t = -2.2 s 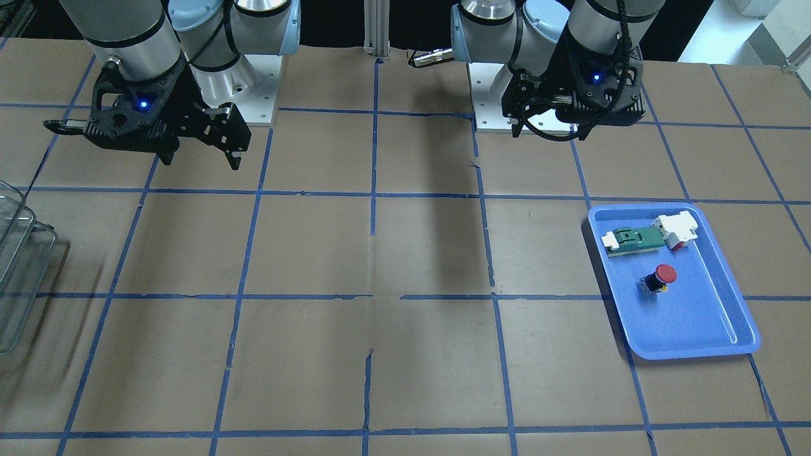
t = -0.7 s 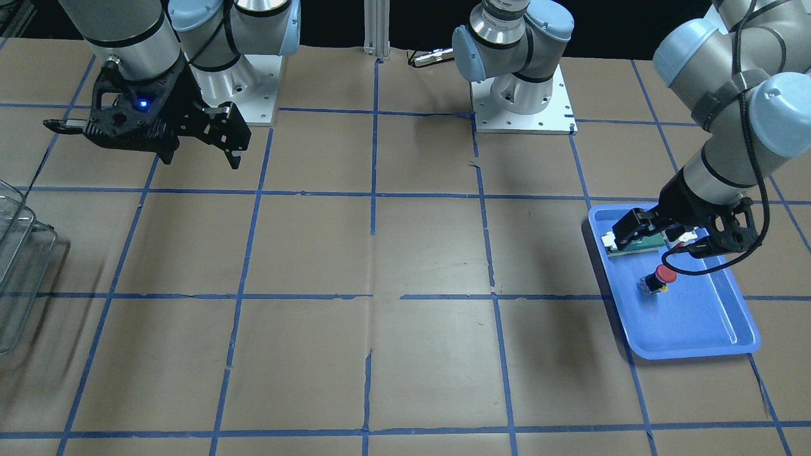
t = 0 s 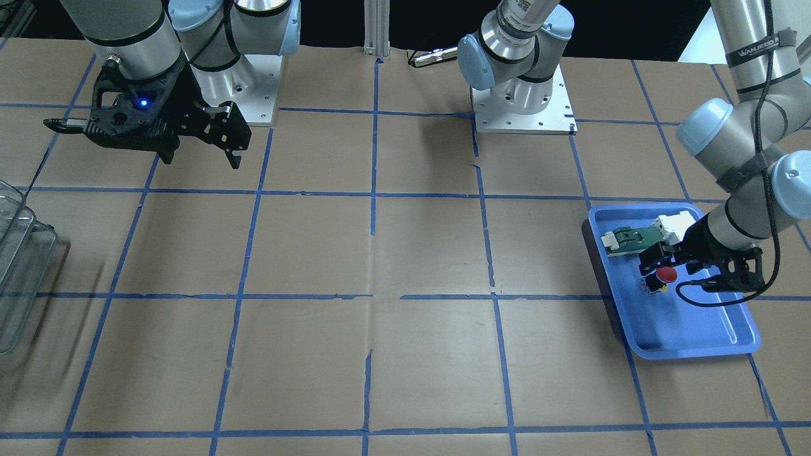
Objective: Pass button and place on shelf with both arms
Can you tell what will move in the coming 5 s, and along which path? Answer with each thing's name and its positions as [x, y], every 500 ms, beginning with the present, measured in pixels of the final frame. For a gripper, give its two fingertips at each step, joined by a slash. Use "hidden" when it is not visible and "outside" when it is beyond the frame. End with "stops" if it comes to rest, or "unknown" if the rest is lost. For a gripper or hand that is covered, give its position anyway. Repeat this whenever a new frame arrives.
red push button: [658, 279] [658, 279] [658, 278] [612, 271] [544, 262] [475, 254] [396, 241] [334, 214] [285, 180] [237, 145] [228, 133]
robot's left gripper: [685, 269]/[642, 270] [678, 278]/[639, 278] [666, 277]/[647, 276] [653, 260]/[635, 258] [593, 247]/[575, 247] [497, 246]/[478, 247] [402, 239]/[385, 241] [346, 210]/[334, 216] [293, 170]/[279, 177] [258, 140]/[241, 147] [249, 128]/[231, 135]
robot's right gripper: [234, 163]/[173, 159] [235, 162]/[173, 158] [235, 163]/[174, 158] [235, 159]/[174, 155] [228, 151]/[162, 153] [194, 135]/[125, 157] [193, 112]/[137, 153] [170, 115]/[131, 170] [175, 118]/[159, 169] [203, 98]/[181, 137] [198, 83]/[167, 117]

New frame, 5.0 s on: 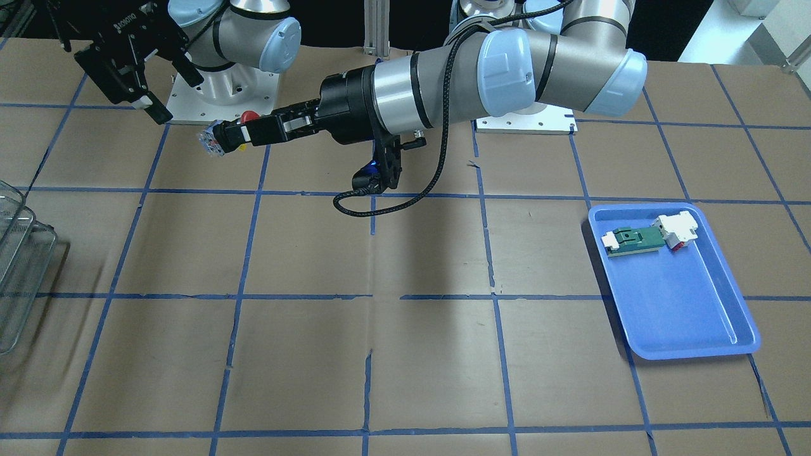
red push button: [228, 134] [223, 123] [222, 120] [219, 119] [219, 114] [219, 108] [219, 102] [220, 98] [221, 97] [197, 117] [71, 190]
robot's left gripper: [249, 129]/[231, 135] [244, 118]/[225, 123] [243, 116]/[224, 121] [243, 118]/[224, 123] [242, 111]/[223, 115] [241, 102]/[221, 105] [240, 101]/[221, 104] [240, 94]/[220, 96] [251, 90]/[215, 93] [266, 90]/[225, 93] [296, 126]/[260, 136]
robot's right gripper: [199, 86]/[170, 120] [200, 71]/[162, 102] [202, 85]/[164, 117] [217, 89]/[179, 123] [222, 94]/[186, 129] [229, 96]/[197, 131] [236, 95]/[208, 125] [230, 105]/[219, 118] [229, 106]/[219, 118] [205, 124]/[194, 135] [86, 188]/[69, 203]

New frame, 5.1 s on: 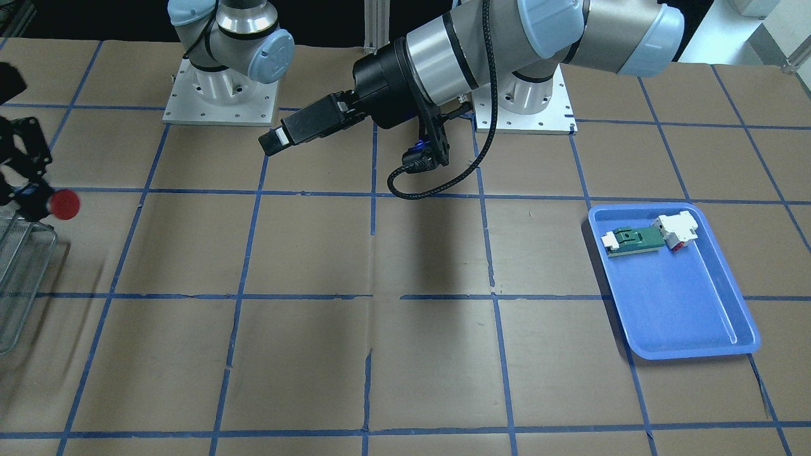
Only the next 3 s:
robot's left gripper: [301, 136]/[266, 148] [340, 176]/[301, 195] [400, 167]/[348, 178] [466, 155]/[407, 152] [534, 152]/[473, 144] [564, 160]/[502, 151] [580, 189]/[518, 182]
robot's right gripper: [55, 202]/[37, 218] outside outside outside [8, 204]/outside [154, 171]/[100, 212] [221, 168]/[155, 190]

